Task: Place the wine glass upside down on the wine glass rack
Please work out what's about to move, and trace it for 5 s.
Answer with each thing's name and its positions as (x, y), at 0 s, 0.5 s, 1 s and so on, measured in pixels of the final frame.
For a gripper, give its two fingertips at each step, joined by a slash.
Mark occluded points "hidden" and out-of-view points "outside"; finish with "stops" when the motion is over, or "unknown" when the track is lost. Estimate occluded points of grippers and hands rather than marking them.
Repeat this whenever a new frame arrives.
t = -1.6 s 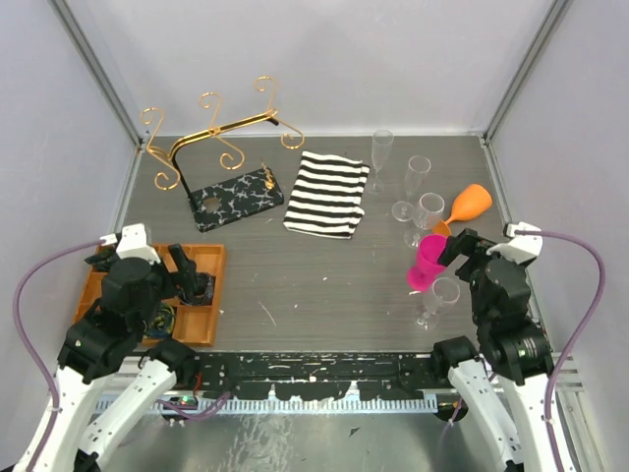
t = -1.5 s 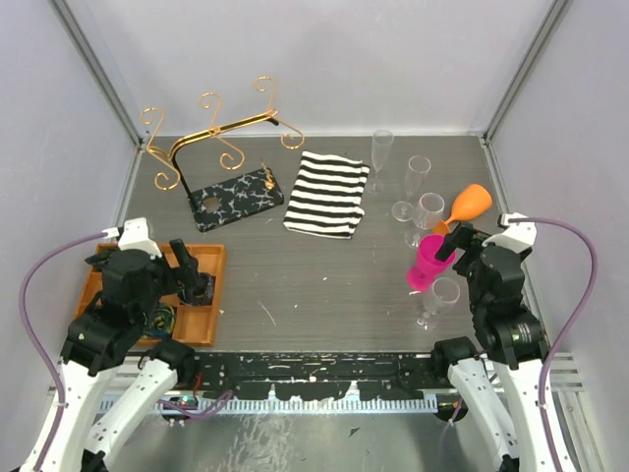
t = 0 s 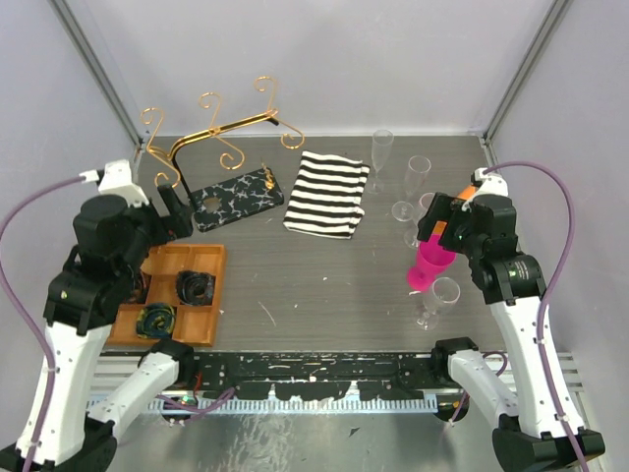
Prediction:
gold wine glass rack with black marble base: (223, 157) (223, 157) (223, 157) (223, 157) (223, 157) (226, 157) (233, 157) (240, 157) (251, 159) (267, 165) (277, 170)
black and white striped cloth: (326, 195) (326, 195) (326, 195) (326, 195) (326, 195) (326, 195) (326, 195) (326, 195) (332, 195) (346, 197) (356, 199)
robot's left gripper: (148, 215)/(188, 207) (149, 184)/(190, 174) (138, 144)/(179, 133) (168, 131)/(203, 124) (190, 124)/(215, 117) (201, 122)/(220, 117) (207, 122)/(215, 120) (218, 123)/(218, 123) (243, 125)/(243, 125) (269, 134)/(269, 134) (267, 145)/(267, 145)
robot's right gripper: (422, 224)/(459, 232) (421, 226)/(458, 234) (420, 229)/(457, 237) (417, 234)/(453, 241) (414, 238)/(449, 245) stops

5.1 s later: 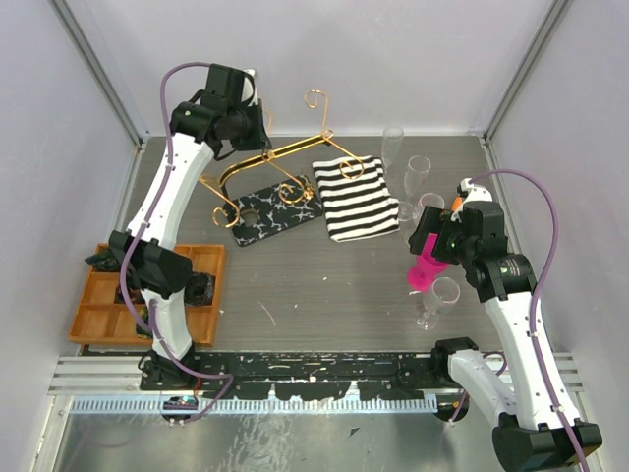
gold wine glass rack with black marble base: (277, 171) (275, 172) (275, 172) (275, 172) (275, 172) (275, 174) (273, 185) (272, 195) stops
robot's left gripper: (267, 147)/(267, 147) (266, 148)/(266, 148) (266, 147)/(266, 147) (266, 146)/(266, 146) (266, 146)/(266, 146) (266, 148)/(266, 148) (265, 155)/(265, 155) (262, 168)/(262, 168) (254, 171)/(268, 169) (240, 158)/(275, 154) (196, 187)/(233, 185)
robot's right gripper: (412, 240)/(447, 247) (387, 229)/(421, 233) (314, 191)/(347, 189) (288, 184)/(317, 191) (265, 186)/(288, 196) (265, 190)/(288, 197) (260, 196)/(285, 200) (256, 214)/(282, 215) (265, 211)/(294, 211) (289, 213)/(322, 211) (354, 226)/(390, 224)

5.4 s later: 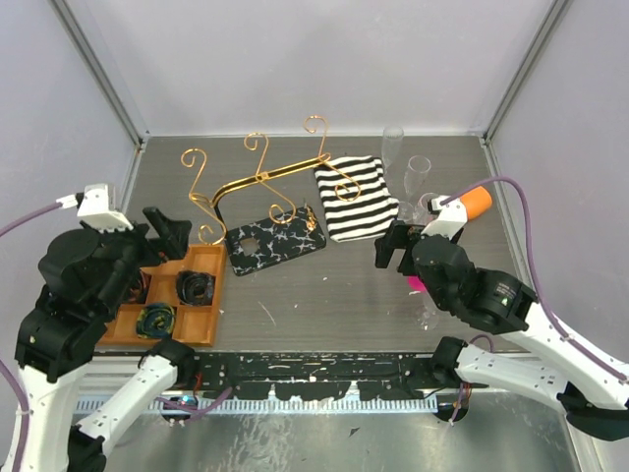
gold wine glass rack with black marble base: (271, 198) (271, 198) (271, 198) (271, 198) (271, 198) (271, 198) (271, 198) (271, 198) (273, 196) (278, 191) (284, 185)
robot's left gripper: (150, 224)/(189, 220) (152, 261)/(189, 255) (144, 270)/(181, 262) (143, 269)/(179, 260) (132, 273)/(169, 259) stops
robot's right gripper: (377, 242)/(416, 244) (380, 247)/(421, 249) (372, 248)/(412, 251) (338, 270)/(372, 265) (285, 296)/(314, 283) (237, 281)/(260, 264) (213, 250)/(234, 236) (221, 235)/(235, 227) (223, 236)/(227, 232) (226, 230)/(229, 227) (234, 215)/(237, 212)

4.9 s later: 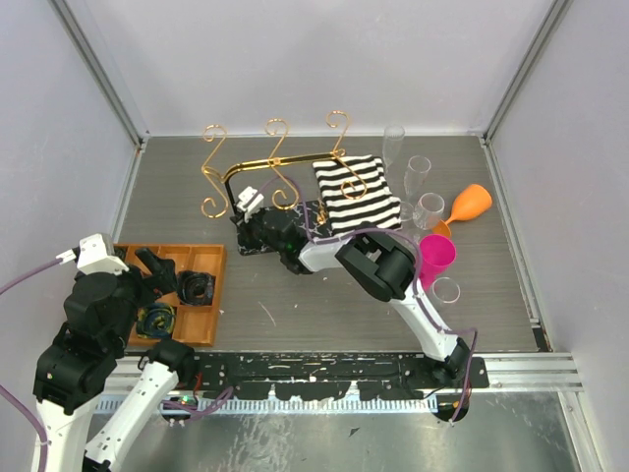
gold wine glass rack with black marble base: (284, 185) (284, 184) (284, 184) (284, 184) (284, 184) (278, 177) (271, 170) stops
robot's left gripper: (133, 273)/(170, 259) (133, 273)/(170, 259) (133, 273)/(170, 259) (133, 273)/(170, 259) (133, 273)/(170, 259) (133, 273)/(170, 259) (132, 273)/(169, 259) (125, 272)/(163, 260) (131, 269)/(171, 266) (182, 254)/(212, 257) (205, 238)/(229, 243)
robot's right gripper: (233, 216)/(236, 213) (242, 232)/(254, 220) (248, 255)/(267, 239) (280, 274)/(306, 264) (290, 256)/(317, 249) (287, 245)/(313, 235) (280, 232)/(306, 224) (293, 256)/(319, 246) (312, 272)/(344, 260) (350, 246)/(387, 237) (363, 231)/(401, 224)

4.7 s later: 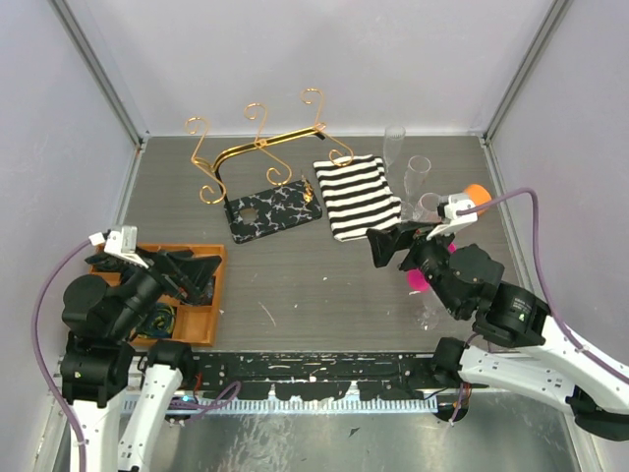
clear wine glass: (437, 303) (437, 303) (437, 303) (437, 303) (437, 303) (437, 303) (437, 303) (437, 303) (438, 303) (436, 304) (416, 309)
robot's left gripper: (193, 251)/(219, 255) (212, 232)/(237, 238) (302, 266)/(330, 285) (356, 270)/(379, 295) (391, 285)/(402, 307) (407, 283)/(416, 302) (423, 291)/(430, 309) (429, 299)/(435, 316) (438, 304)/(442, 316) (441, 311)/(442, 314) (418, 317)/(418, 320)
robot's right gripper: (367, 230)/(404, 223) (373, 231)/(411, 225) (392, 230)/(431, 227) (392, 239)/(430, 238) (401, 244)/(438, 244) (404, 245)/(441, 245) (404, 245)/(442, 245) (406, 246)/(443, 246) stops

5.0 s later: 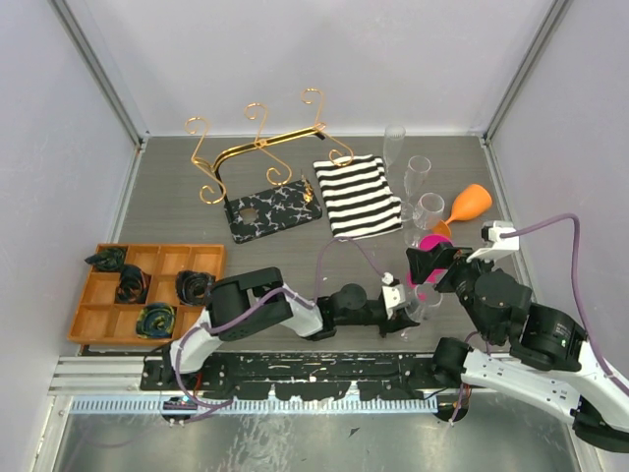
clear wine glass: (418, 309) (388, 305) (359, 275) (333, 259) (325, 249) (322, 237) (323, 232) (325, 230) (324, 230) (327, 229) (333, 234)
robot's left gripper: (419, 317)/(420, 319) (386, 317)/(387, 319) (349, 290)/(351, 292) (327, 277)/(329, 278) (321, 265)/(323, 266) (320, 252)/(323, 253) (322, 249)/(325, 250) (325, 245)/(328, 246) (326, 244)/(328, 245) (320, 243)/(337, 247) (308, 239)/(339, 248)
robot's right gripper: (408, 249)/(445, 250) (408, 251)/(442, 251) (407, 260)/(435, 248) (388, 261)/(421, 246) (357, 287)/(378, 262) (319, 299)/(333, 270) (314, 285)/(326, 261) (314, 282)/(320, 269) (317, 273)/(317, 273) (319, 276)/(320, 275) (324, 278)/(325, 277)

